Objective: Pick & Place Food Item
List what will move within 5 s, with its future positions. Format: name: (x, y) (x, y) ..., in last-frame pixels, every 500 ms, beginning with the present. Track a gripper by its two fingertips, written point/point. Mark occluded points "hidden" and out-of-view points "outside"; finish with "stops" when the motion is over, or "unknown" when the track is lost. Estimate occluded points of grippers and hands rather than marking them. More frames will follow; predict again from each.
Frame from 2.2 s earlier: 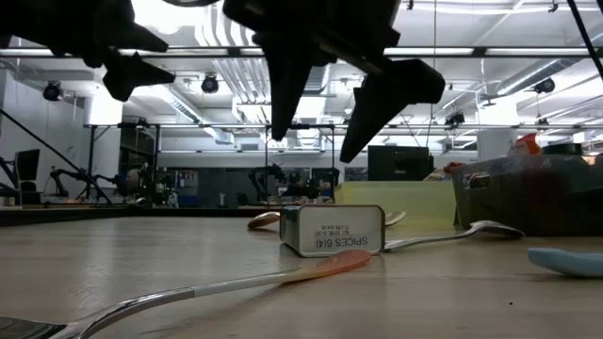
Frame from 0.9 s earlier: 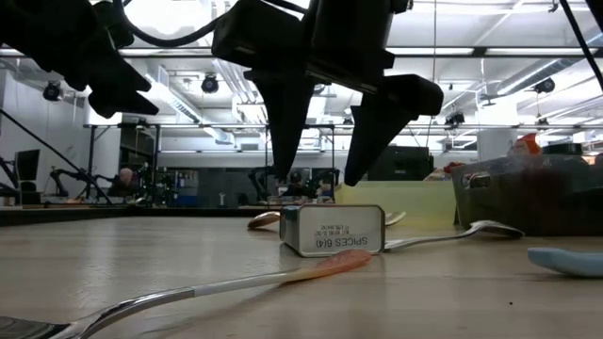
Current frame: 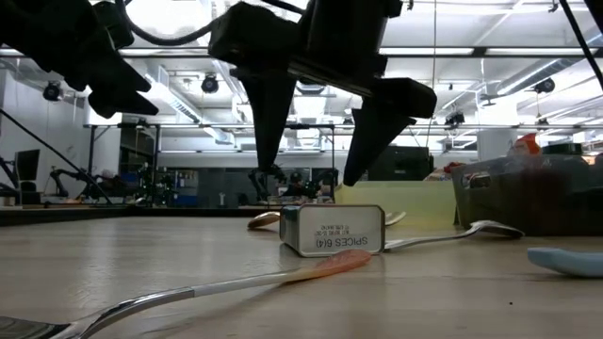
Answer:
metal spice tin: (332, 230) (332, 230) (331, 230) (331, 230) (344, 229) (347, 229) (348, 229) (348, 229) (352, 229) (358, 229) (359, 229)
robot's right gripper: (269, 171)/(348, 183) (273, 203)/(352, 211) (269, 224)/(348, 233) (277, 227)/(356, 233) (291, 231)/(369, 233) (296, 231)/(374, 232) (289, 227)/(367, 231) (290, 225)/(369, 229) (300, 225)/(367, 228) (307, 225)/(364, 226) (307, 224)/(364, 226)

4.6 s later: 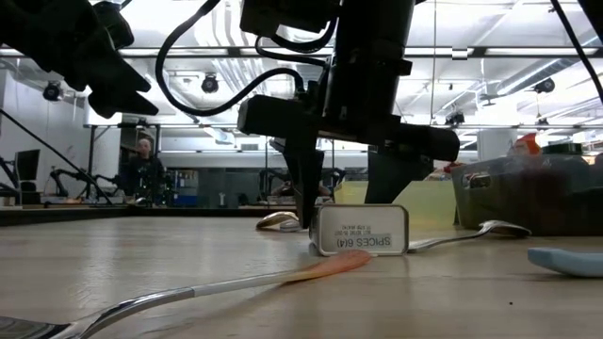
metal spice tin: (359, 229) (359, 229) (338, 222) (321, 217) stops
robot's right gripper: (307, 225)/(364, 226) (307, 224)/(364, 226) (296, 184)/(349, 189) (307, 142)/(356, 149) (297, 143)/(345, 150) (291, 127)/(336, 135) (284, 131)/(349, 146) (295, 168)/(362, 185) (295, 183)/(362, 201) (294, 194)/(360, 214) (290, 207)/(357, 229)

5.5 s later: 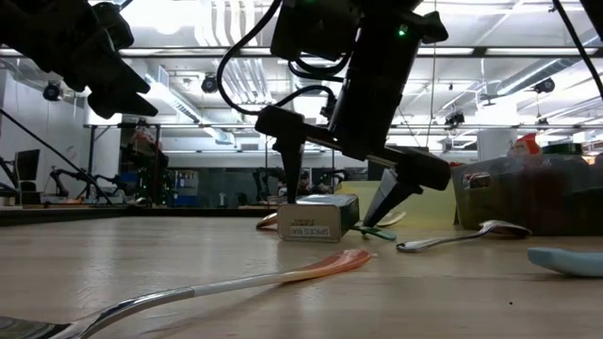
metal spice tin: (318, 218) (322, 217) (327, 217) (330, 216) (328, 205) (337, 178) (393, 129) (458, 99) (522, 110) (560, 135) (571, 147)
robot's right gripper: (293, 209)/(360, 231) (299, 212)/(354, 229) (302, 212)/(354, 229) (306, 210)/(358, 225) (302, 196)/(354, 211) (307, 175)/(358, 188) (370, 114)/(420, 118) (415, 88)/(462, 93) (479, 105)/(525, 106) (516, 136)/(561, 129) (531, 148)/(576, 138)

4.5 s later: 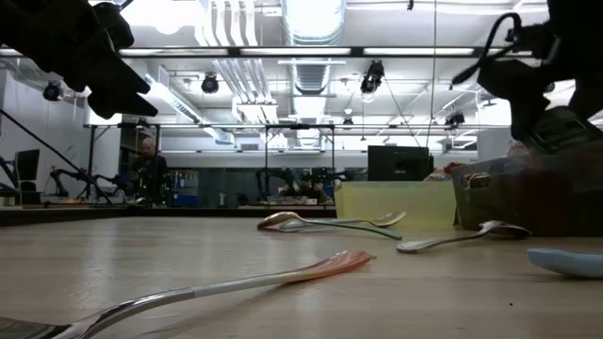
metal spice tin: (560, 135) (571, 147) (571, 146) hidden hidden hidden hidden hidden hidden hidden hidden
robot's right gripper: (516, 136)/(561, 129) (531, 148)/(576, 138) (530, 147)/(575, 138) (525, 149)/(581, 137) (516, 141)/(572, 132) (440, 65)/(481, 75) (408, 39)/(439, 62) (386, 37)/(403, 68) (355, 44)/(368, 78) (332, 49)/(348, 83) (297, 120)/(327, 145)

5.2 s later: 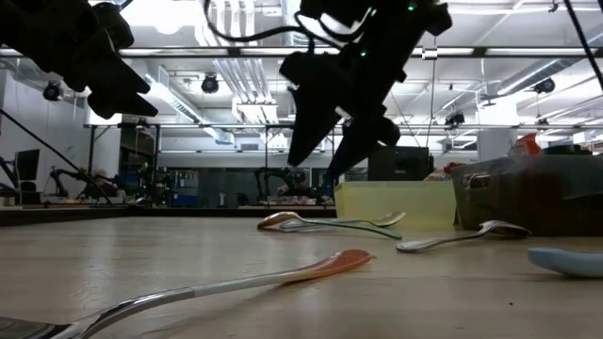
green-handled spoon: (329, 224) (329, 224) (329, 224) (329, 224) (330, 224) (335, 223) (339, 221) (347, 169) (368, 127) hidden hidden
robot's right gripper: (293, 161)/(329, 175) (297, 209)/(333, 210) (303, 224)/(336, 225) (308, 230)/(330, 231) (315, 232)/(330, 232) (324, 232)/(326, 232) (324, 230)/(325, 230) (326, 179)/(327, 179) (357, 122)/(358, 122) (390, 141)/(391, 141) (395, 168)/(395, 169)

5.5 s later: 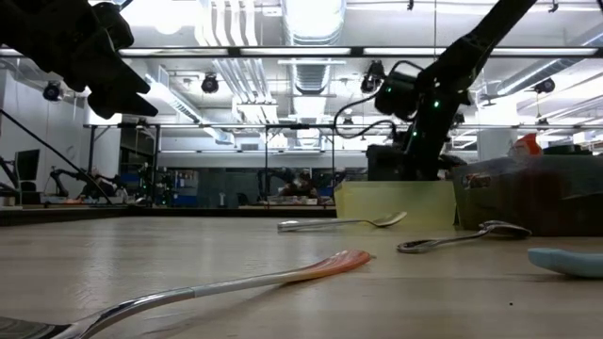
robot's right gripper: (402, 200)/(403, 200) (393, 208)/(400, 208) (394, 207)/(404, 208) (385, 172)/(394, 174) (370, 126)/(375, 130) (375, 147)/(369, 146) (361, 190)/(355, 187) (361, 224)/(356, 219) (360, 230)/(354, 225) stops

